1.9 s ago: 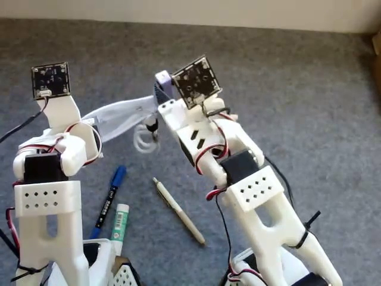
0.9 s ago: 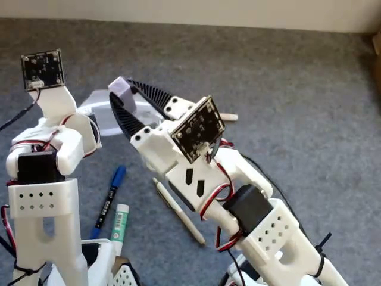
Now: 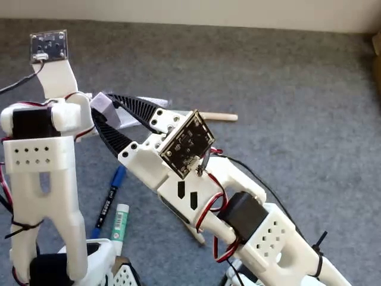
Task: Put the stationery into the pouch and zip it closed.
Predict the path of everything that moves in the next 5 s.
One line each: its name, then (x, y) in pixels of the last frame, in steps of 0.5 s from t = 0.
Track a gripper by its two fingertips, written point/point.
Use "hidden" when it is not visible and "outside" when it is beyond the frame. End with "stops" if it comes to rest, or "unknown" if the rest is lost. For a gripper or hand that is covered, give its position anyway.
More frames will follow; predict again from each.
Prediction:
lavender eraser: (107, 110) (119, 91) (123, 88) (122, 88) hidden hidden hidden hidden hidden hidden hidden
right gripper: (92, 109)/(108, 95) (106, 88)/(122, 77) (110, 83)/(125, 73) (110, 84)/(125, 74) (109, 95)/(124, 84) (109, 110)/(123, 100) (111, 105)/(138, 89) (167, 51)/(189, 44) (192, 64)/(212, 55) (193, 80)/(213, 72) (197, 91)/(214, 81)

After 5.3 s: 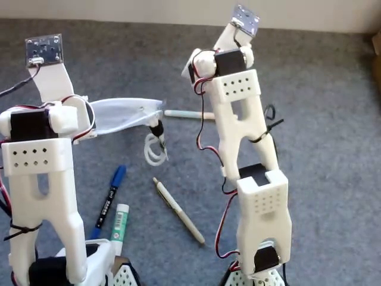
pastel pink and blue pen: (201, 116) (201, 116) (201, 116) (201, 116) (201, 116) (201, 116) (200, 119) (203, 106) (204, 105) (203, 94) (203, 92)
right gripper: (200, 94)/(214, 80) (203, 98)/(215, 82) (208, 111)/(218, 95) (209, 119)/(219, 102) (207, 121)/(216, 105) (207, 121)/(213, 108) (208, 119)/(208, 110) (212, 105)/(210, 97) (213, 103)/(211, 95) (212, 92)/(209, 84) (212, 89)/(209, 82)

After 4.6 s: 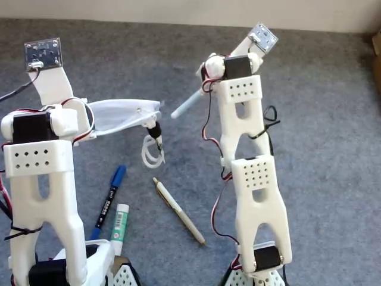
pastel pink and blue pen: (203, 92) (203, 92) (206, 89) (206, 88) (213, 73) (186, 74) (159, 75) (137, 74) (132, 101) (138, 123) (136, 120)
right gripper: (212, 89)/(209, 82) (212, 89)/(209, 82) (215, 85)/(212, 77) (214, 83)/(214, 74) (216, 63)/(226, 61) (185, 62)/(198, 61) (153, 62)/(170, 60) (128, 61)/(146, 59) (122, 90)/(138, 84) (128, 113)/(144, 104) (128, 112)/(144, 104)

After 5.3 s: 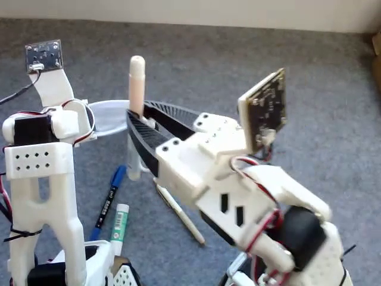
translucent white zipper pouch: (120, 117) (120, 117) (120, 117) (120, 117) (120, 117) (120, 117) (118, 118) (105, 112) (102, 110) stops
pastel pink and blue pen: (135, 119) (119, 106) (116, 103) (124, 108) (129, 113) hidden hidden hidden hidden hidden hidden
left gripper: (82, 127)/(79, 122) (83, 127)/(80, 123) (83, 127)/(80, 123) (83, 127)/(80, 123) (83, 127)/(80, 123) (83, 127)/(80, 123) (81, 128)/(78, 124) (68, 126)/(64, 122) (64, 126)/(60, 121) stops
right gripper: (128, 111)/(145, 104) (110, 105)/(125, 95) (107, 104)/(123, 90) (114, 107)/(133, 87) (122, 109)/(141, 86) (135, 114)/(157, 91) (152, 132)/(176, 114) (162, 143)/(183, 130) (164, 178)/(183, 167) (166, 194)/(179, 186) (166, 199)/(177, 194)

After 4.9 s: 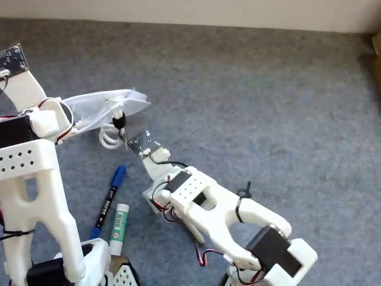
cream pen with gold trim: (179, 210) (181, 207) (183, 203) (178, 191) (160, 165) (143, 140) (122, 110) (105, 86) (93, 67) hidden hidden
right gripper: (167, 201)/(177, 195) (165, 193)/(176, 188) (163, 186)/(175, 180) (157, 173)/(169, 167) (142, 152)/(157, 145) (128, 130)/(144, 123) (108, 104)/(126, 94) (92, 80)/(109, 71) (81, 61)/(97, 54) (75, 76)/(89, 63) (68, 91)/(82, 72)

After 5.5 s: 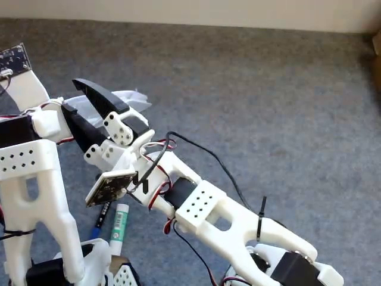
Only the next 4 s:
translucent white zipper pouch: (102, 111) (100, 111) (98, 110) (89, 114) (78, 117) (73, 117) (73, 117) (73, 118) (82, 118)
cream pen with gold trim: hidden hidden (88, 122) (82, 125) (75, 128) (70, 128) (70, 128) (70, 128) (78, 127)
green and white glue stick: (119, 230) (119, 230) (119, 230) (119, 230) (119, 230) (121, 231) (126, 232) (138, 223) (143, 202)
left gripper: (64, 126)/(61, 121) (63, 126)/(59, 122) (61, 127)/(57, 122) (56, 131)/(52, 127) (48, 135)/(44, 131) (45, 136)/(40, 132) (45, 136)/(40, 132) (45, 137)/(40, 133) (53, 135)/(49, 131)
right gripper: (62, 105)/(74, 81) (98, 95)/(116, 76) (133, 85)/(157, 71) (131, 146)/(155, 139) (123, 196)/(145, 189) (118, 220)/(136, 215) (120, 222)/(134, 219) (129, 214)/(141, 210) (131, 190)/(145, 182)

